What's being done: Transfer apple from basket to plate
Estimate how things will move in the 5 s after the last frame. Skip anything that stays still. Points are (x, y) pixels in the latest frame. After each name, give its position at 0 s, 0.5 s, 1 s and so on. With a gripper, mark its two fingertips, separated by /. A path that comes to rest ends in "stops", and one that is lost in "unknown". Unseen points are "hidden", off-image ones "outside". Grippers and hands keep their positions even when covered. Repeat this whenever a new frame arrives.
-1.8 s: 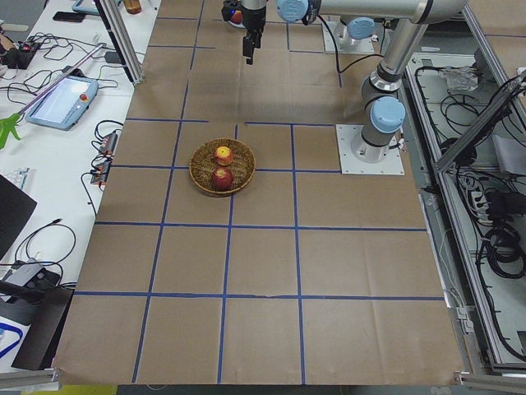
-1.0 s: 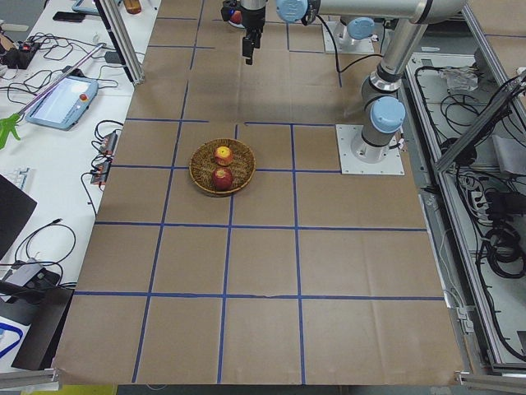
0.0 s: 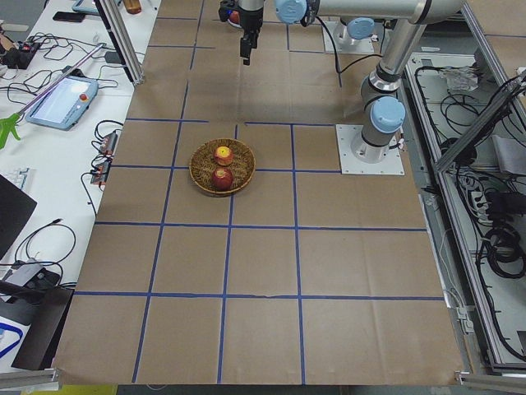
red-yellow apple: (224, 156) (224, 156) (224, 156) (224, 156) (224, 154) (224, 135) (225, 116) (227, 96) (231, 75) stops
robot's left gripper: (247, 65)/(254, 50) (246, 85)/(254, 69) (230, 126)/(242, 110) (216, 152)/(230, 137) (216, 161)/(230, 147) (219, 161)/(227, 152) (217, 135)/(224, 127) (229, 93)/(233, 85) (229, 79)/(233, 72) (231, 81)/(235, 74) (232, 82)/(236, 75)

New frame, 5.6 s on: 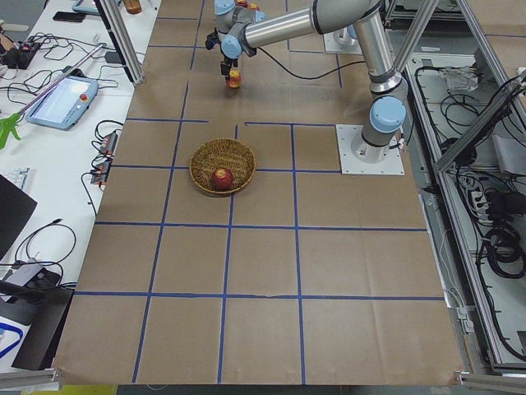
red-yellow apple: (233, 79) (233, 79) (233, 79) (233, 79) (233, 79) (233, 79) (233, 79) (233, 79) (233, 79) (232, 61) (232, 34)
robot's left gripper: (229, 79)/(236, 67) (230, 68)/(238, 54) (246, 60)/(253, 44) (250, 64)/(258, 48) stops
robot's right gripper: outside outside outside (249, 2)/outside (241, 39)/(243, 27) (238, 67)/(240, 54) (235, 81)/(237, 67) (235, 85)/(237, 72) (235, 84)/(236, 76) (232, 75)/(233, 67) (233, 38)/(234, 31)

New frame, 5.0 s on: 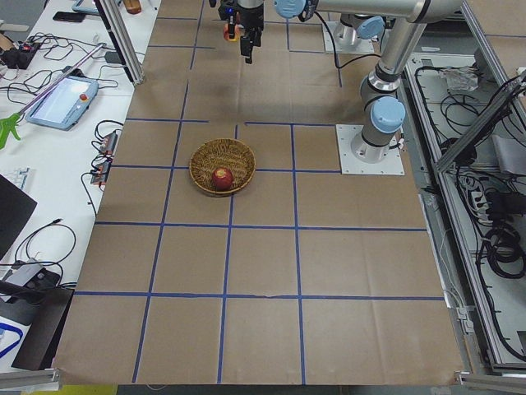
robot's right gripper: (233, 37)/(234, 30) outside outside outside (247, 3)/outside (245, 1)/outside outside outside outside outside outside

